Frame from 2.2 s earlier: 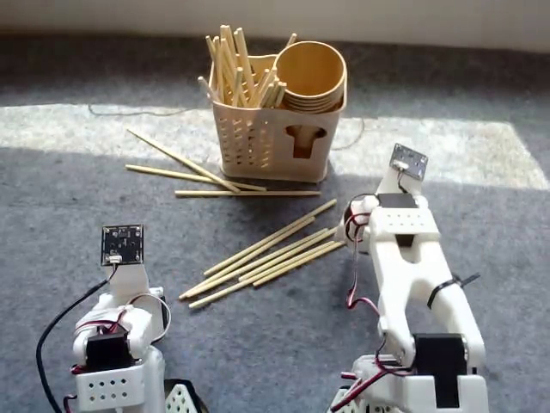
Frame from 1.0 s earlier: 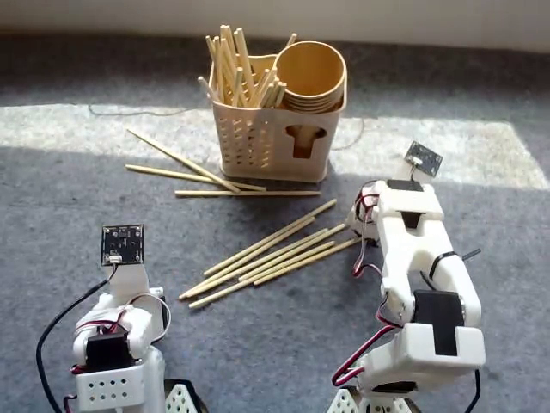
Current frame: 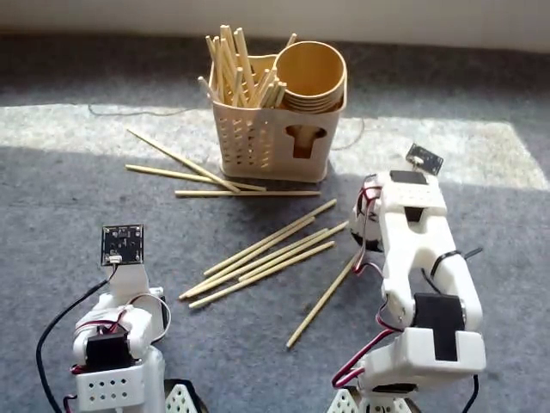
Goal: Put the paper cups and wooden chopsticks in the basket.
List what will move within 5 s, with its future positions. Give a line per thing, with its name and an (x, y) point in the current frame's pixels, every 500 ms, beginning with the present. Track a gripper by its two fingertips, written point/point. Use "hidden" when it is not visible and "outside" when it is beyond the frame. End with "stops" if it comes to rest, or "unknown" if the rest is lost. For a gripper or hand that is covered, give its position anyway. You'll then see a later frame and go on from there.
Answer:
wooden chopstick: (335, 285) (335, 285) (335, 285) (335, 285) (335, 285) (333, 273) (331, 239) (310, 178) (291, 96) (276, 49) (262, 60)
right gripper: (361, 244)/(369, 250) (367, 227)/(378, 234) (362, 219)/(376, 226) (349, 241)/(363, 246) (348, 256)/(360, 261) (344, 244)/(352, 248) (339, 207)/(346, 209) (313, 152)/(322, 153) (296, 77)/(308, 78) (283, 31)/(295, 32) (262, 40)/(275, 38)

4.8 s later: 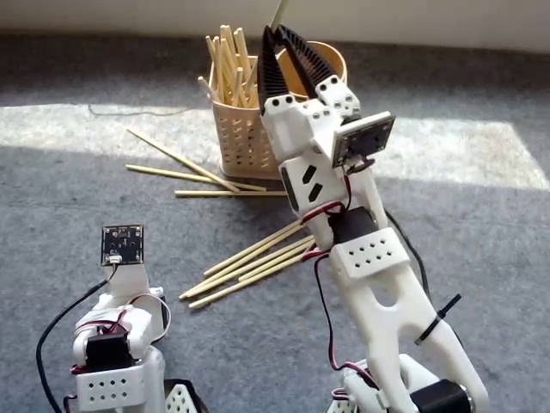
wooden chopstick: (266, 47) (257, 79) (249, 110) stops
wooden chopstick: (262, 274) (262, 274) (262, 274) (262, 274) (262, 274) (262, 274) (262, 274) (262, 274) (264, 277) (272, 289) (280, 301)
right gripper: (268, 27)/(279, 27) (253, 61)/(268, 56) (245, 76)/(266, 68) (252, 112)/(271, 105) (329, 152)/(348, 154) (345, 206)/(362, 214) (346, 211)/(361, 220) (347, 215)/(360, 226) (347, 217)/(358, 229) (343, 210)/(353, 219) (340, 202)/(349, 209)

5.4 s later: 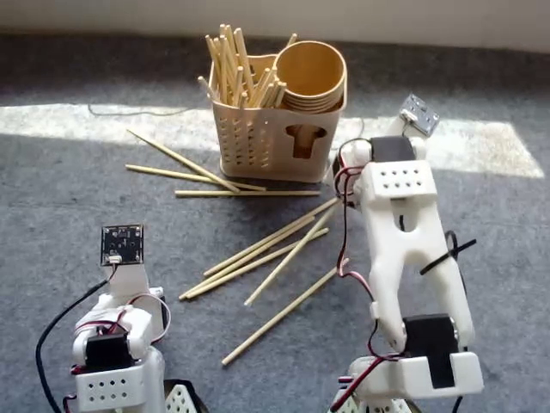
wooden chopstick: (300, 245) (291, 229) (290, 156) (290, 71) (285, 26) (276, 33) (255, 61) (234, 65) stops
right gripper: (338, 196)/(345, 201) (331, 165)/(338, 169) (319, 95)/(327, 98) (315, 26)/(325, 28) (306, 0)/(318, 0) (289, 7)/(300, 8) (267, 20)/(282, 18) (258, 31)/(273, 26) (269, 83)/(277, 82) (294, 151)/(300, 151) (315, 211)/(324, 213)

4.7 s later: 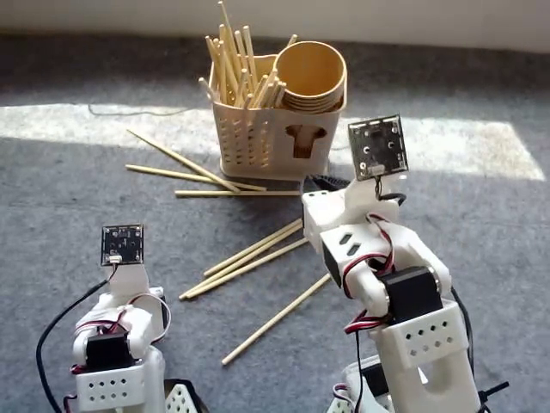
wooden chopstick: (286, 311) (286, 311) (286, 311) (287, 311) (286, 312) (286, 314) (285, 313) (285, 313) (286, 310) (291, 302) (295, 294)
right gripper: (306, 177)/(313, 177) (321, 234)/(331, 237) (324, 252)/(337, 256) (333, 261)/(346, 267) (334, 262)/(346, 269) (336, 265)/(347, 272) (335, 263)/(346, 271) (337, 266)/(346, 273) (334, 260)/(342, 266) (326, 243)/(334, 246) (318, 225)/(326, 227)

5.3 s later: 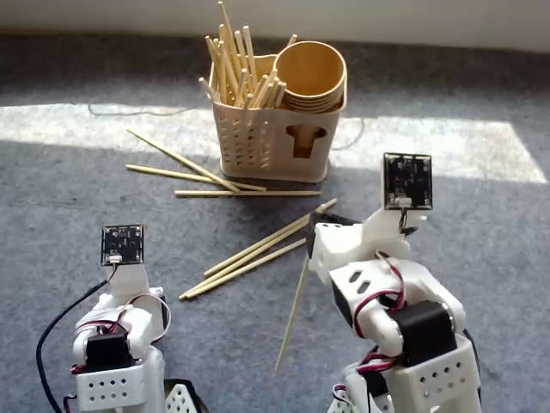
wooden chopstick: (298, 289) (295, 237) (300, 181) (301, 113) (285, 94) (269, 84) (252, 110) (244, 124) (241, 127) stops
right gripper: (313, 214)/(321, 215) (315, 171)/(326, 169) (319, 130)/(330, 129) (333, 77)/(349, 81) (306, 57)/(320, 58) (279, 47)/(292, 46) (254, 79)/(267, 76) (244, 99)/(259, 93) (253, 93)/(279, 80) (276, 111)/(307, 98) (303, 153)/(333, 145)

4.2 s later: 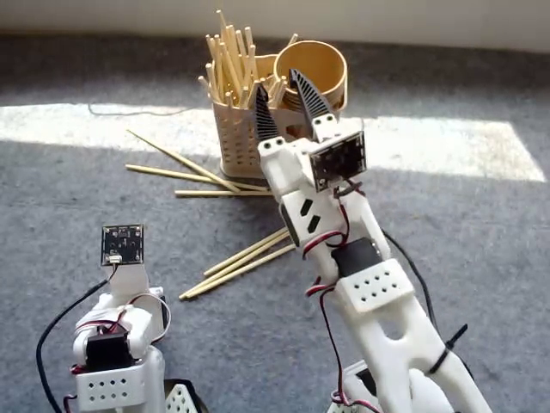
wooden chopstick: (257, 263) (257, 263) (257, 263) (257, 263) (257, 263) (257, 263) (257, 263) (266, 276) (289, 308) (306, 322) (307, 318)
right gripper: (260, 85)/(291, 70) (287, 128)/(318, 117) (308, 175)/(337, 172) (306, 221)/(333, 226) (306, 227)/(329, 235) (307, 231)/(325, 241) (309, 232)/(322, 241) (313, 238)/(323, 245) (322, 251)/(330, 256) (325, 256)/(334, 259) (326, 239)/(335, 241)

